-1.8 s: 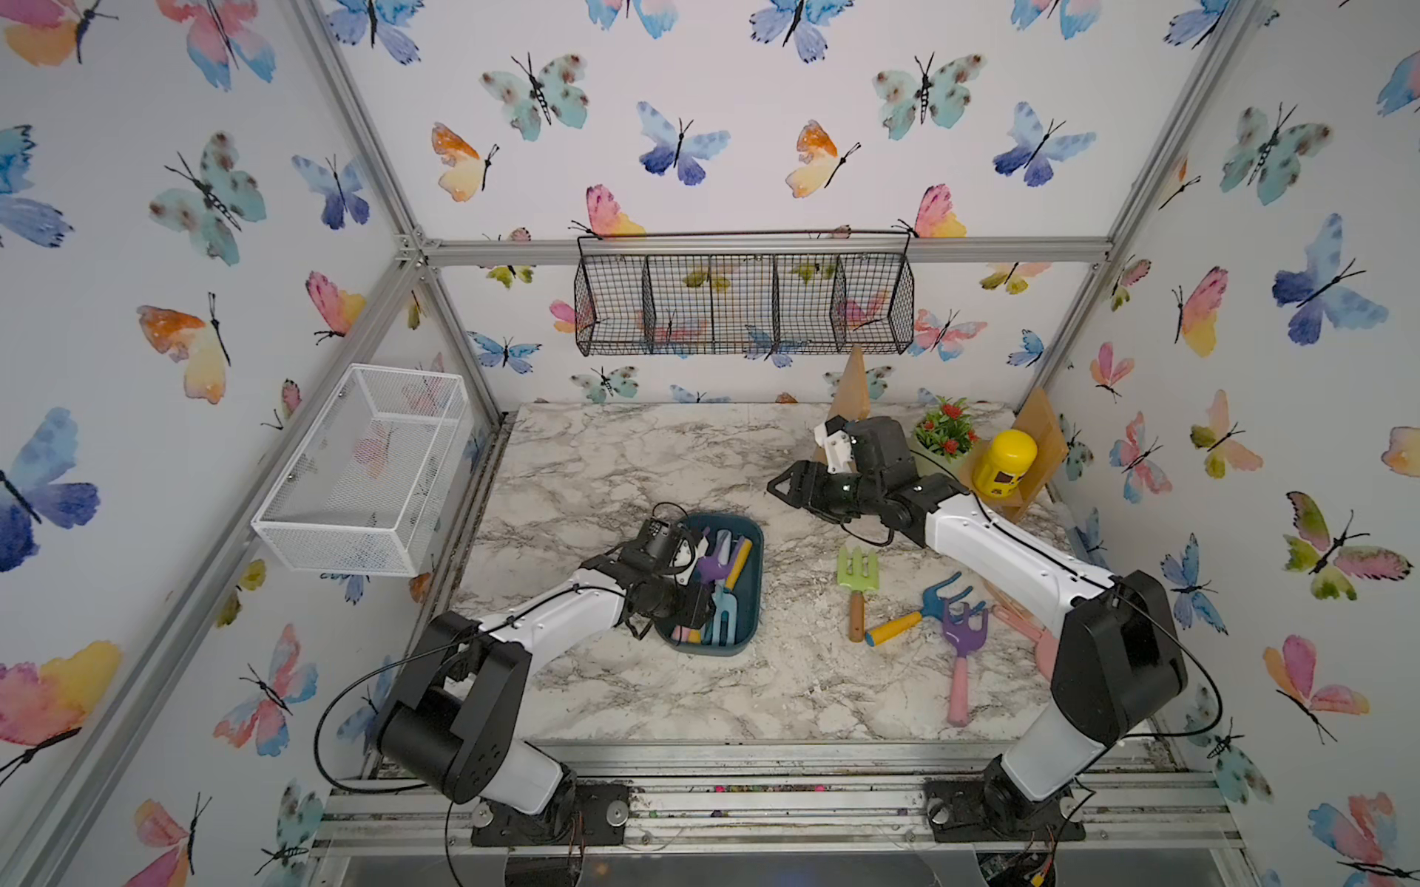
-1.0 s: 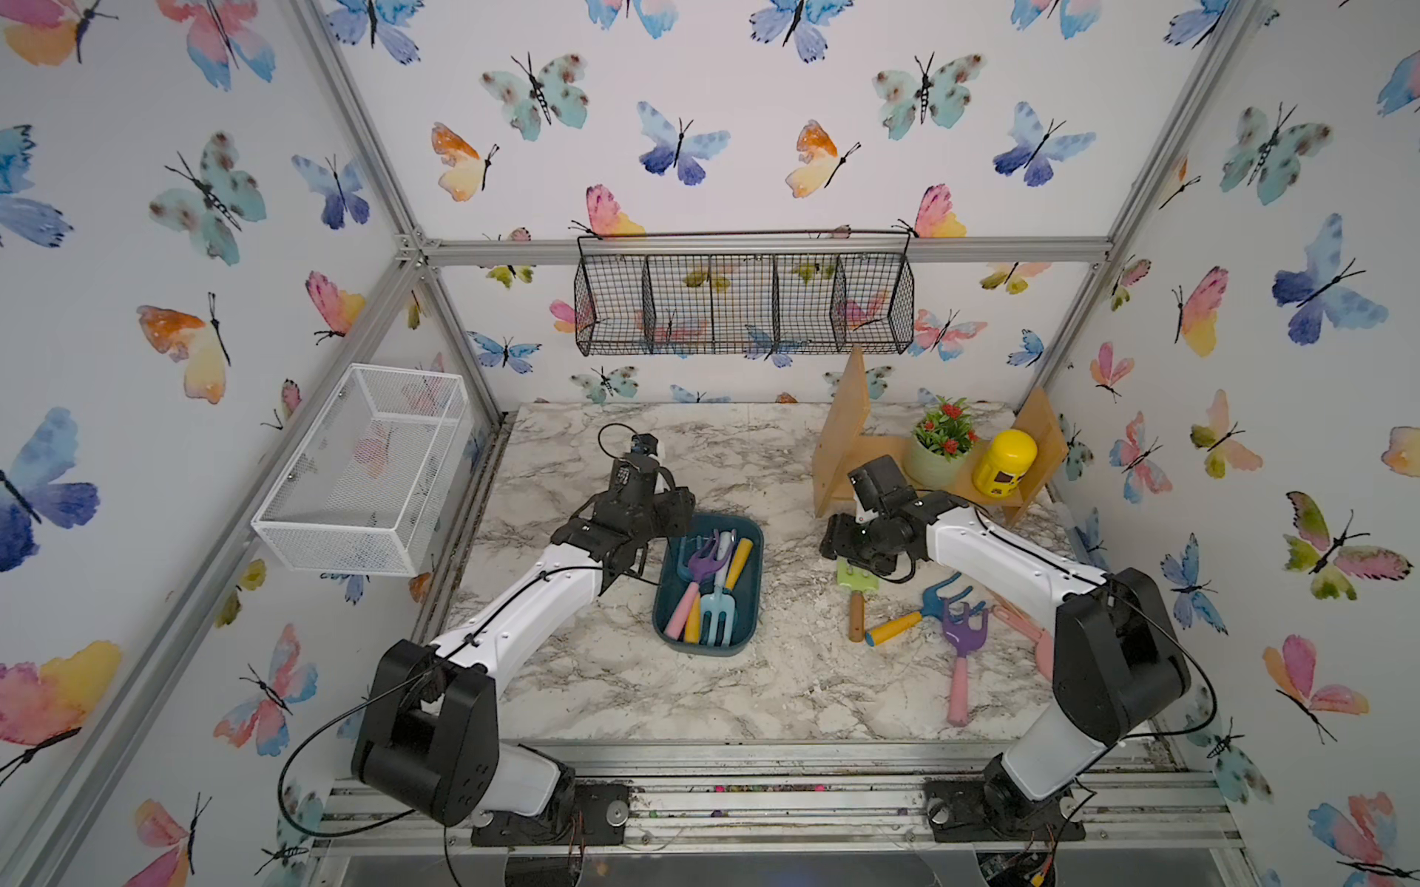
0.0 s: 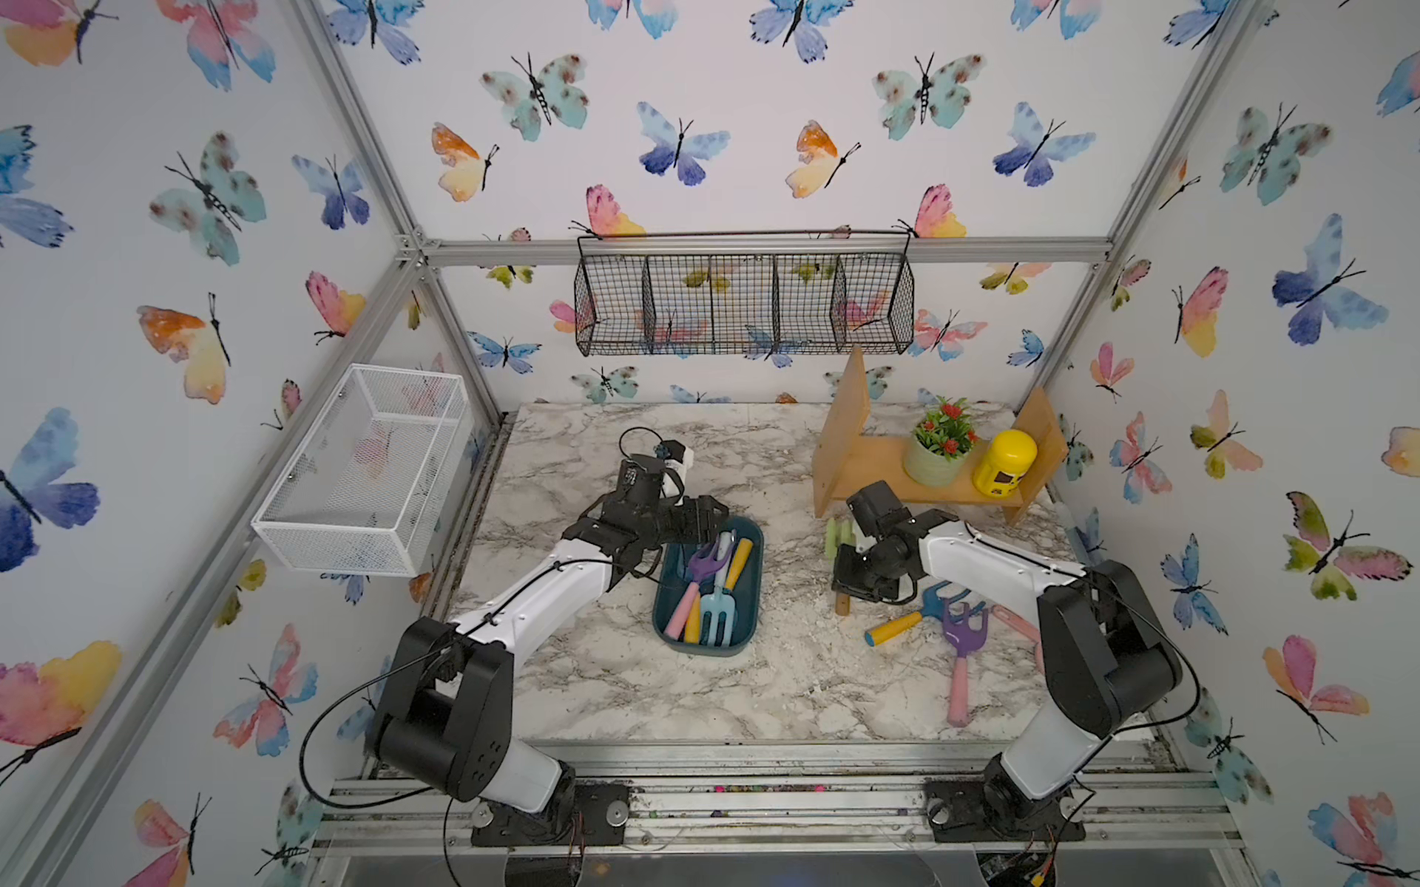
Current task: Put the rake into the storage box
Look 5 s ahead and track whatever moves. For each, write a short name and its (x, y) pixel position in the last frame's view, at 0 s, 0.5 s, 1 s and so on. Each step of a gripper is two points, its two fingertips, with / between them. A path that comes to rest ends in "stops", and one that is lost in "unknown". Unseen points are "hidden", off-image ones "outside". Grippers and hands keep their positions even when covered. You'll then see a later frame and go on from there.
green rake with wooden handle: (841, 559) (791, 515) (780, 518) (781, 515) (750, 532) (724, 557) (726, 581) stops
blue rake with yellow handle: (923, 612) (923, 612) (923, 612) (923, 612) (923, 612) (923, 612) (923, 612) (923, 612) (923, 612) (923, 612) (856, 583)
left gripper: (719, 534)/(730, 510) (744, 537)/(756, 515) (763, 509)/(776, 489) (787, 515)/(794, 503) (761, 538)/(764, 531) (732, 562)/(735, 554) (714, 578)/(723, 554) (711, 542)/(720, 516) (708, 531)/(719, 504) stops
right gripper: (834, 588)/(841, 579) (780, 544)/(787, 537) (769, 547)/(776, 541) (768, 548)/(776, 539) (777, 523)/(794, 510) (783, 516)/(800, 503) (792, 523)/(808, 508) (827, 564)/(843, 543) (853, 609)/(870, 587) (856, 621)/(874, 608) (848, 616)/(856, 608)

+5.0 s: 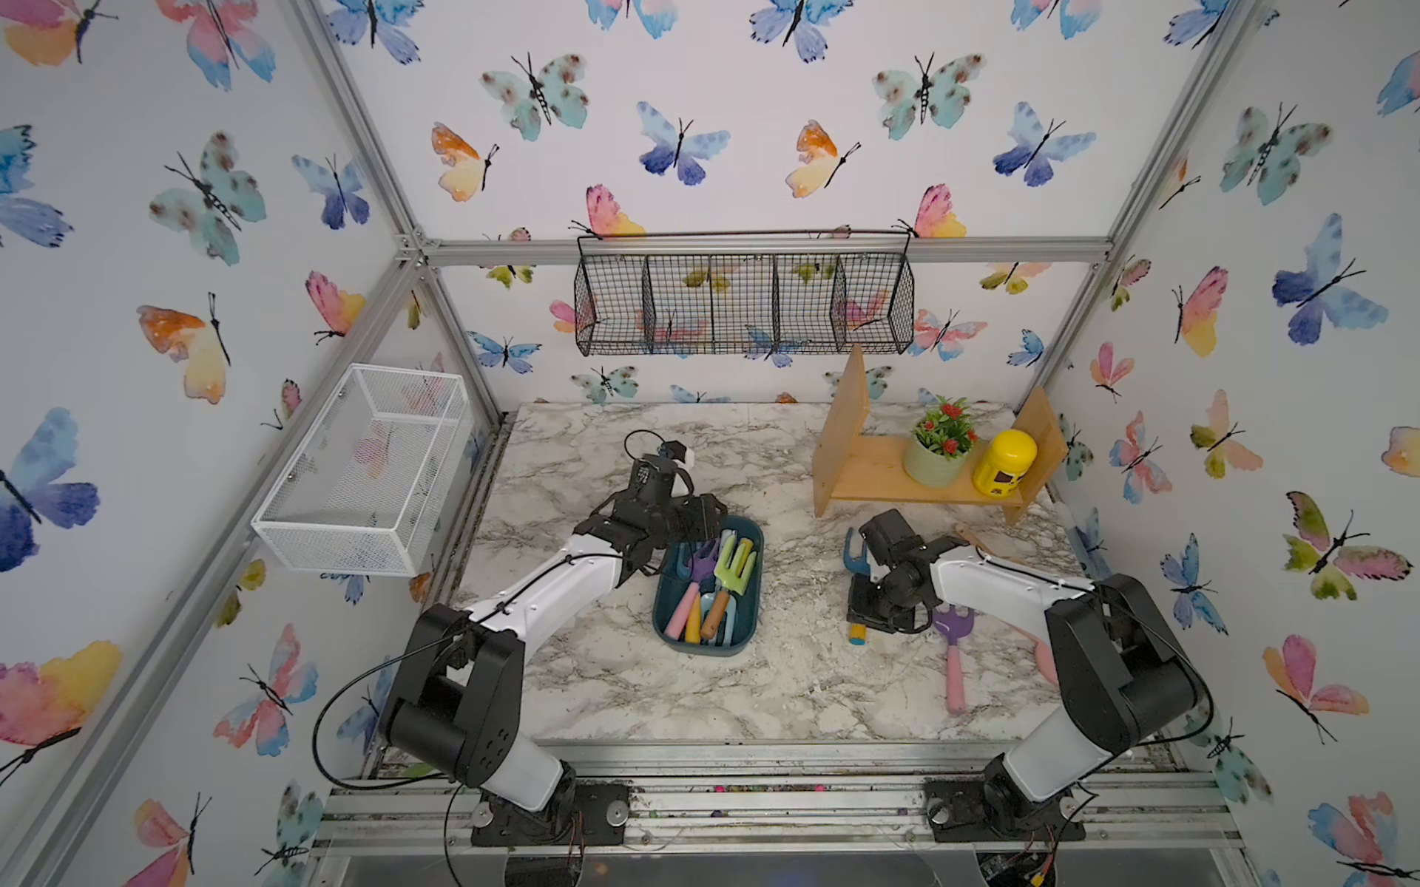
blue rake with yellow handle: (856, 583) (819, 526) (784, 527) (759, 530) (735, 548) (727, 572) (730, 583) stops
left gripper: (717, 532)/(728, 508) (748, 537)/(761, 514) (762, 524)/(773, 503) (766, 517)/(775, 502) (744, 528)/(746, 521) (734, 552)/(736, 543) (732, 566)/(739, 544) (707, 545)/(718, 520) (702, 529)/(711, 504) stops
right gripper: (848, 616)/(856, 608) (810, 568)/(816, 561) (781, 569)/(787, 561) (761, 569)/(771, 555) (757, 566)/(772, 544) (757, 565)/(772, 543) (765, 567)/(778, 545) (798, 566)/(814, 546) (863, 593)/(877, 571) (896, 609)/(911, 585) (912, 648)/(929, 627)

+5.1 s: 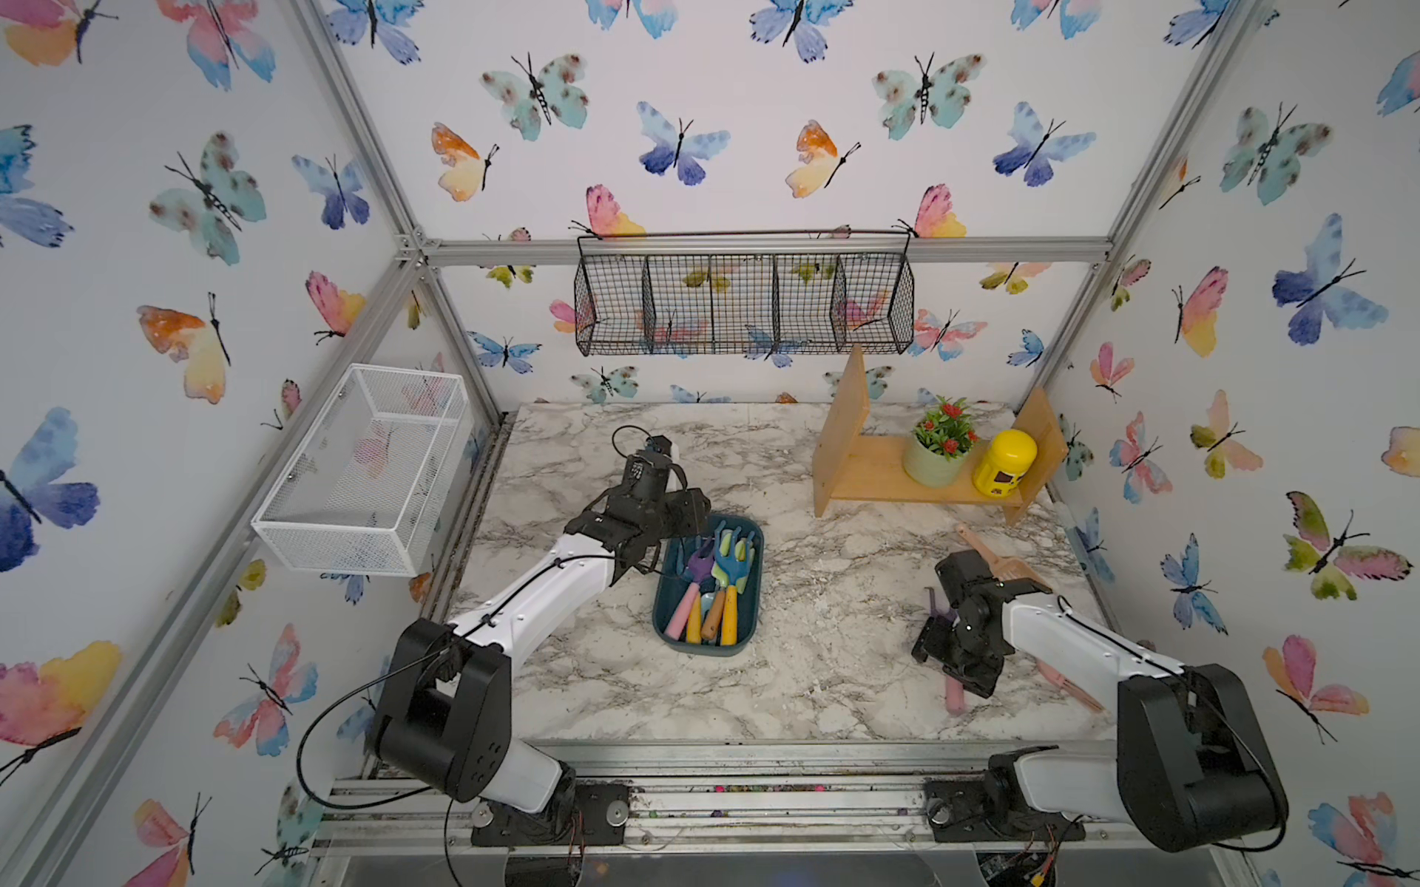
purple rake with pink handle: (954, 650) (938, 638) (895, 594) (828, 553) (781, 552) (754, 541) (739, 559) (697, 574) stops
left gripper: (701, 526)/(710, 501) (703, 525)/(712, 500) (719, 517)/(730, 494) (744, 510)/(759, 488) (754, 512)/(769, 495) (759, 512)/(766, 503) (748, 528)/(752, 521) (706, 543)/(708, 534) (707, 551)/(710, 542) (704, 559)/(710, 538) (649, 534)/(664, 509)
right gripper: (914, 656)/(932, 636) (916, 656)/(926, 646) (876, 615)/(884, 607) (811, 577)/(817, 570) (770, 578)/(777, 571) (748, 565)/(757, 557) (752, 563)/(768, 539) (754, 561)/(768, 539) (754, 565)/(768, 543) (754, 565)/(768, 543) (822, 545)/(839, 527)

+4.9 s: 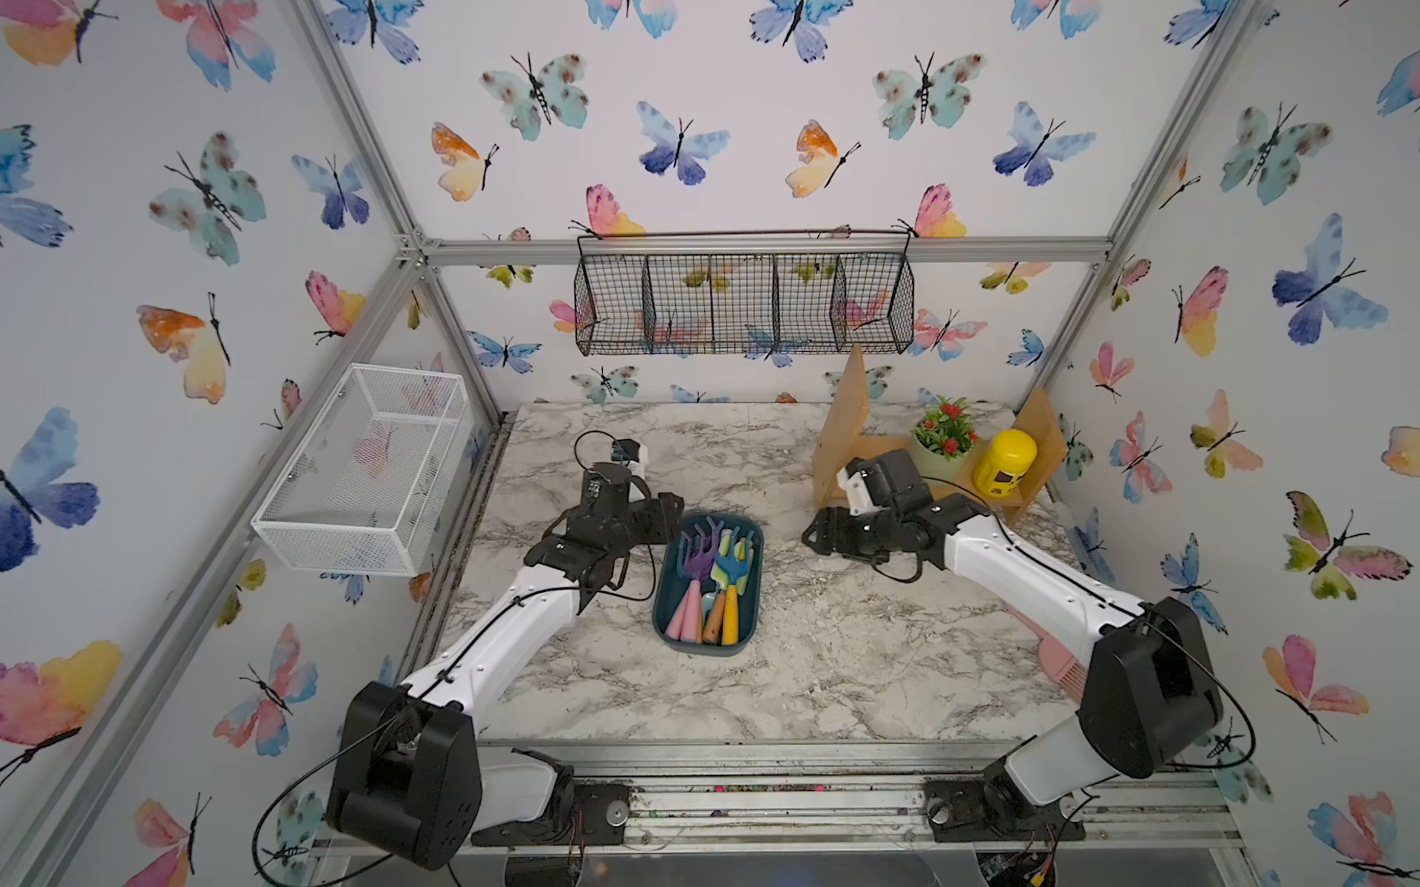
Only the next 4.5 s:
left gripper: (674, 532)/(683, 503) (549, 543)/(585, 532) (505, 549)/(551, 545) (515, 552)/(559, 548) (524, 555)/(567, 551) (534, 554)/(577, 549) (544, 549)/(588, 543) stops
right gripper: (801, 541)/(816, 521) (906, 560)/(931, 550) (941, 569)/(966, 557) (931, 572)/(950, 549) (920, 575)/(934, 542) stops

